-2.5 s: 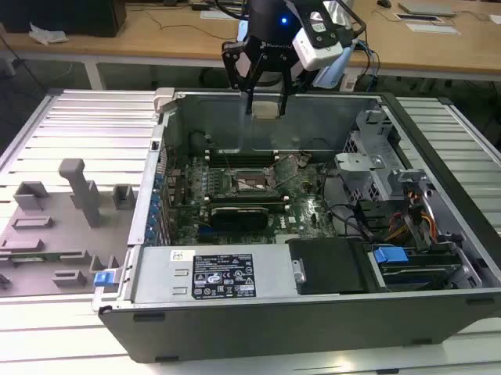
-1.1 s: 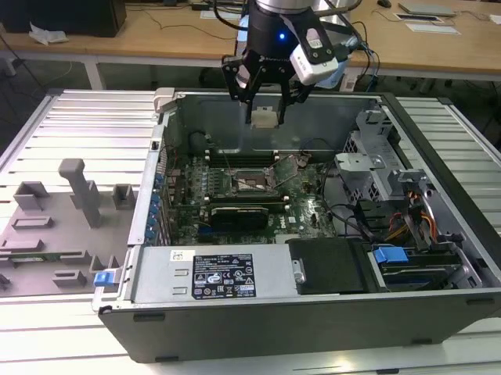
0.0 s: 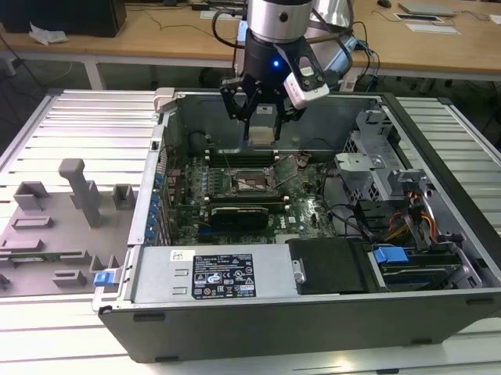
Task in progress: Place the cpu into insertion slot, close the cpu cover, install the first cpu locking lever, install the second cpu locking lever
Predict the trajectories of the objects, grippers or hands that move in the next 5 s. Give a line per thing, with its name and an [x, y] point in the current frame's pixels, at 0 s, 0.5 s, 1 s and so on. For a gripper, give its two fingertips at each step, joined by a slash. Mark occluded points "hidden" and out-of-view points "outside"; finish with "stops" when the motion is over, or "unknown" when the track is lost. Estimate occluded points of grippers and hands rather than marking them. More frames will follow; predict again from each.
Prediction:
silver square CPU: [261, 136] [261, 139] [261, 142] [261, 143] [261, 144] [262, 145] [263, 147] [263, 149] [263, 151] stops
gripper: [274, 137]/[248, 137] [273, 142]/[247, 141] [274, 145]/[248, 142] [275, 146]/[250, 142] [275, 148]/[251, 142] [276, 150]/[252, 142] [276, 153]/[254, 142] [276, 156]/[257, 143] [275, 159]/[259, 145] stops

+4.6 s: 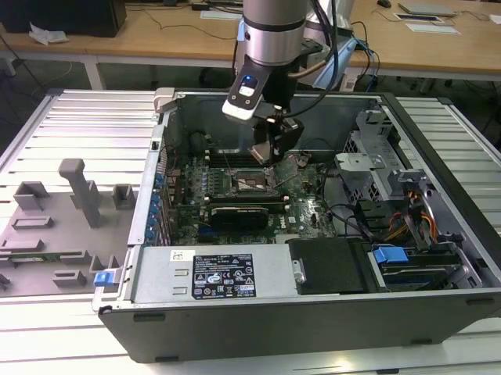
silver square CPU: [263, 154] [263, 155] [263, 156] [264, 157] [264, 158] [263, 161] [262, 166] [261, 169] [259, 171] [258, 173] [257, 174]
gripper: [275, 161]/[261, 146] [274, 163]/[263, 147] [273, 164]/[264, 148] [272, 166]/[266, 149] [271, 169]/[267, 152] [270, 172]/[266, 155] [267, 176]/[264, 159] [265, 179]/[262, 162] [264, 181]/[260, 164] [261, 183]/[258, 166] [260, 184]/[258, 167]

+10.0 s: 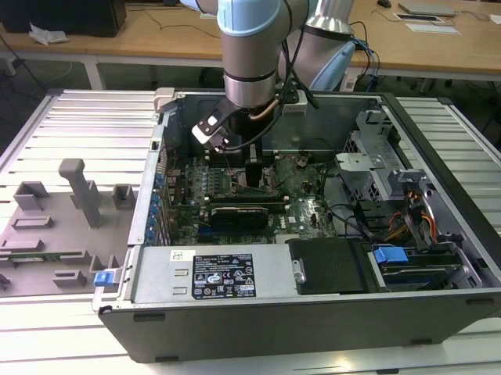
gripper: [253, 186]/[252, 167] [254, 184]/[252, 165] [253, 182]/[252, 168] [253, 177]/[253, 174] [253, 176]/[253, 176] [253, 174]/[253, 173] [253, 169]/[253, 168] [254, 159]/[254, 159] stops

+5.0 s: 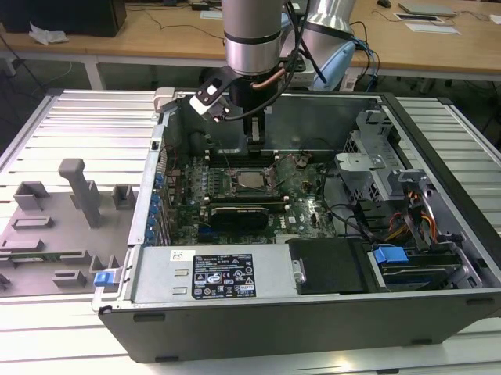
gripper: [255, 158]/[255, 158] [258, 159]/[258, 158] [263, 159]/[263, 159] [267, 159]/[267, 158] [275, 159]/[275, 158] [285, 159]/[285, 158] [296, 159]/[296, 158] [304, 159]/[304, 159] [307, 162]/[307, 162] [306, 166]/[306, 166] [304, 166]/[303, 166]

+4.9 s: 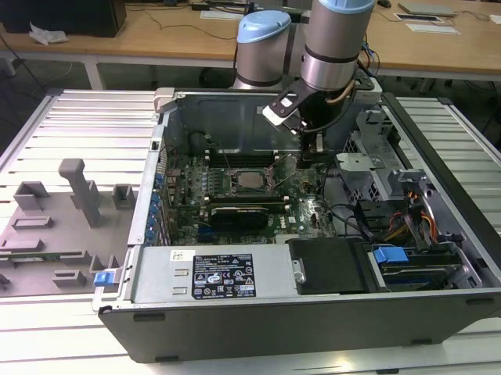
metal CPU socket cover: [284, 170] [280, 168] [278, 167] [274, 169] [268, 172] [261, 175] [255, 178] [251, 180] stops
gripper: [305, 166]/[305, 166] [296, 166]/[295, 166] [292, 165]/[292, 165] [289, 164]/[289, 164] [286, 163]/[286, 162] [279, 162]/[279, 162] [274, 162]/[274, 162] [272, 162]/[272, 162] [268, 164]/[268, 163] [258, 168]/[258, 168] [255, 169]/[255, 169]

